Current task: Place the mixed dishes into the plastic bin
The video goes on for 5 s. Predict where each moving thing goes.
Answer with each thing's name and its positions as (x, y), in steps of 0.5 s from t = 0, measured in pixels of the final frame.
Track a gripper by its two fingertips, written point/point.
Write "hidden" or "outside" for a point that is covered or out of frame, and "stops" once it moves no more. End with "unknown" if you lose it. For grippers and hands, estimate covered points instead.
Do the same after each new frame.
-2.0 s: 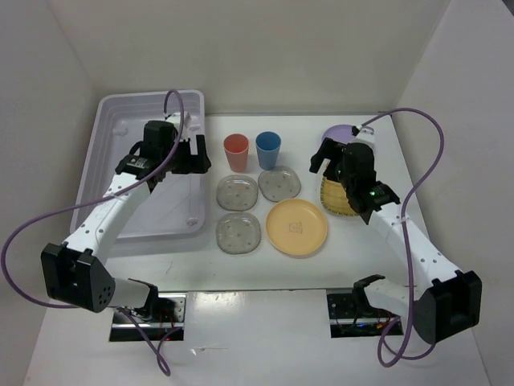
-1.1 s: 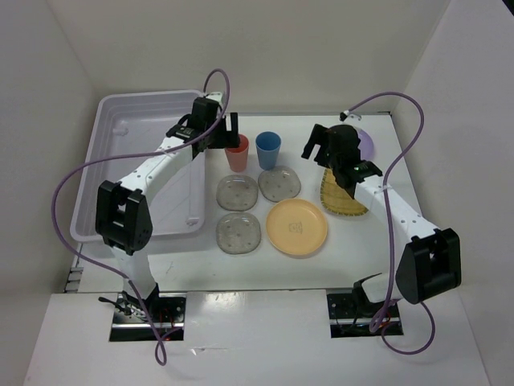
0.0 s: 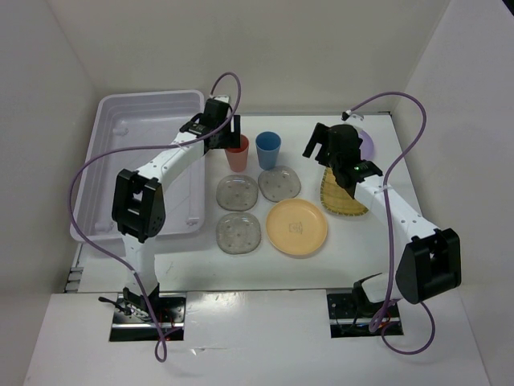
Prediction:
salmon red cup: (236, 152) (236, 152) (236, 150) (203, 100) (126, 105) (124, 121) (121, 128) (126, 130) stops
robot's left gripper: (216, 143)/(237, 143) (219, 146)/(232, 147) (225, 143)/(225, 143) (185, 77)/(185, 77) (106, 106)/(106, 106) (111, 120)/(111, 120) (103, 125)/(103, 125) (109, 128)/(109, 128) (102, 136)/(121, 126) (93, 88)/(122, 79) (227, 96)/(250, 102)
robot's right gripper: (309, 146)/(334, 155) (311, 144)/(336, 154) (314, 141)/(339, 152) (319, 143)/(344, 154) (313, 149)/(337, 159) (309, 148)/(334, 158) (300, 147)/(325, 155) (297, 143)/(322, 151) (290, 136)/(315, 142) (288, 130)/(313, 136) (317, 130)/(342, 142)

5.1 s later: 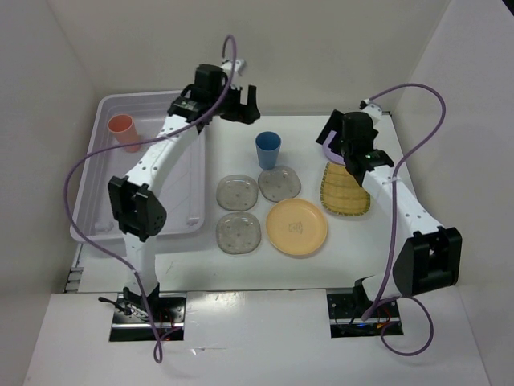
blue cup: (268, 150) (268, 150) (268, 150) (268, 150) (267, 148) (208, 103) (125, 73) (104, 93) (113, 101) (114, 104) (116, 110)
robot's left gripper: (235, 109)/(258, 115) (246, 130)/(268, 136) (250, 134)/(266, 139) (251, 136)/(264, 141) (257, 139)/(257, 139) (214, 81)/(214, 81) (93, 67)/(93, 67) (83, 83)/(83, 83) (94, 99)/(94, 99) (94, 98)/(94, 98) (97, 103)/(97, 103)
robot's right gripper: (323, 134)/(347, 146) (326, 142)/(350, 155) (329, 141)/(353, 154) (331, 141)/(355, 154) (332, 140)/(355, 155) (334, 143)/(357, 157) (328, 145)/(351, 159) stops

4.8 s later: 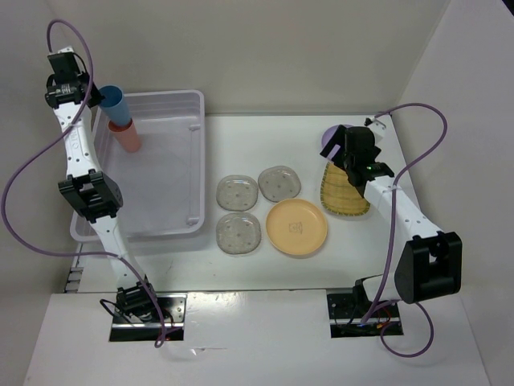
blue cup: (115, 105) (120, 120) (122, 125) hidden (122, 125) stops
round purple plate: (347, 146) (347, 146) (347, 146) (347, 146) (347, 146) (347, 146) (336, 140) (300, 124) (274, 122) (267, 127) (250, 131)
robot's left gripper: (96, 100)/(96, 100) (91, 108)/(102, 103) (90, 102)/(114, 92) (178, 93)/(200, 97) (186, 141)/(208, 141) (185, 140)/(207, 140) (188, 142)/(210, 141) (223, 142)/(236, 143) (234, 131)/(246, 133) (243, 133)/(250, 135) (231, 129)/(233, 129)
robot's right gripper: (328, 148)/(351, 162) (329, 151)/(351, 165) (347, 151)/(368, 167) (367, 150)/(386, 165) (362, 156)/(379, 168) (363, 156)/(373, 163) (368, 153)/(368, 153) (339, 114)/(339, 114) (309, 125)/(309, 125) (299, 128)/(299, 128) (288, 130)/(308, 134)

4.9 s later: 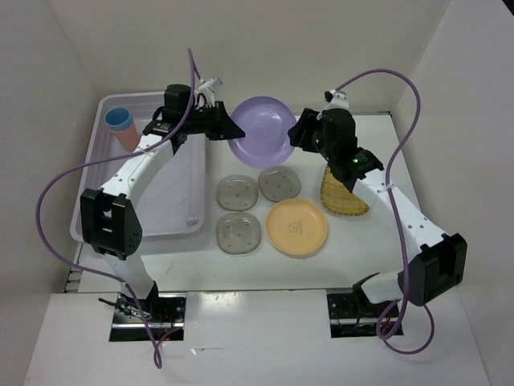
round purple plate: (263, 132) (197, 127) (169, 134) (170, 148) stops
round orange plate: (296, 227) (296, 227) (296, 227) (296, 227) (296, 227) (296, 227) (296, 227) (289, 220) (285, 192) (281, 178) (275, 178)
clear grey square dish: (239, 233) (239, 233) (239, 233) (239, 233) (239, 233) (239, 233) (239, 233) (232, 234) (228, 235) stops
robot's left gripper: (242, 133)/(244, 133) (152, 125)/(154, 123) (155, 150)/(156, 148) (165, 161)/(166, 159) (167, 168)/(173, 147) (166, 158)/(179, 139) (167, 150)/(184, 139) (170, 150)/(186, 144) (200, 170)/(211, 172) (238, 171)/(248, 177) (253, 177)/(257, 180)
robot's right gripper: (289, 131)/(304, 134) (296, 150)/(318, 156) (308, 171)/(328, 182) (309, 188)/(327, 203) (309, 203)/(328, 221) (309, 218)/(329, 236) (307, 236)/(323, 249) (310, 236)/(310, 236) (316, 199)/(316, 199) (311, 191)/(311, 191) (303, 188)/(303, 188)

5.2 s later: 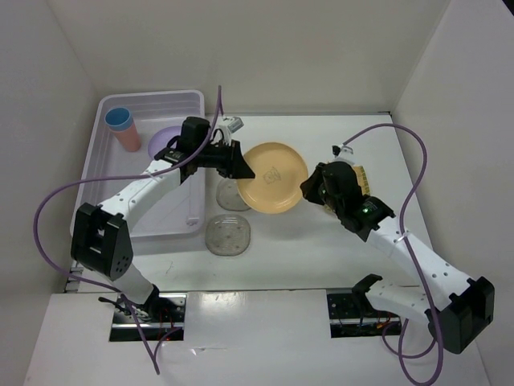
round orange plate: (272, 178) (198, 123) (172, 123) (171, 142) stops
robot's left gripper: (253, 174)/(255, 175) (187, 132)/(190, 130) (164, 142)/(165, 139) (165, 157)/(166, 154) (168, 161)/(175, 140) (163, 162)/(173, 140) (161, 160)/(178, 146) (204, 145)/(216, 142) (265, 177)/(280, 176) (300, 185)/(318, 181) (312, 193)/(330, 185)
robot's right gripper: (301, 185)/(303, 185) (309, 169)/(324, 177) (335, 180)/(348, 194) (352, 185)/(365, 203) (360, 190)/(372, 212) (355, 199)/(368, 221) (350, 205)/(360, 223) (350, 205)/(355, 214) (349, 199)/(361, 217) (374, 183)/(387, 204) (372, 186)/(388, 203)

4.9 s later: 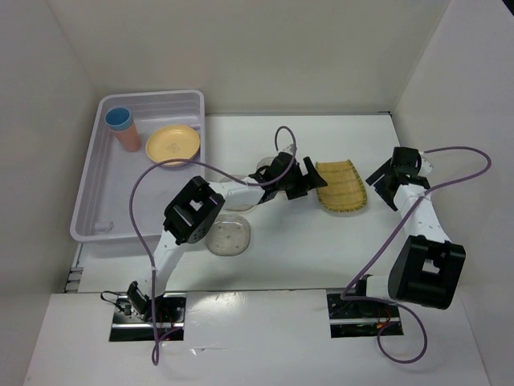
yellow woven bamboo tray: (341, 187) (341, 187) (341, 187) (331, 183) (280, 135) (166, 138) (154, 185) (158, 197) (160, 191) stops
robot's left gripper: (308, 193)/(326, 185) (320, 199)/(336, 190) (324, 193)/(326, 192) (314, 188)/(314, 188) (260, 140)/(260, 140) (152, 155)/(152, 155) (144, 198)/(144, 198) (146, 209)/(146, 209) (149, 213)/(156, 196) (134, 192)/(143, 166) (135, 154)/(153, 136)
robot's right gripper: (373, 185)/(389, 202) (370, 183)/(386, 199) (370, 179)/(386, 195) (370, 177)/(387, 192) (353, 160)/(368, 172) (307, 161)/(322, 169) (300, 171)/(315, 177) (296, 165)/(310, 170) (291, 165)/(305, 170) (289, 165)/(301, 170) (288, 171)/(290, 171)

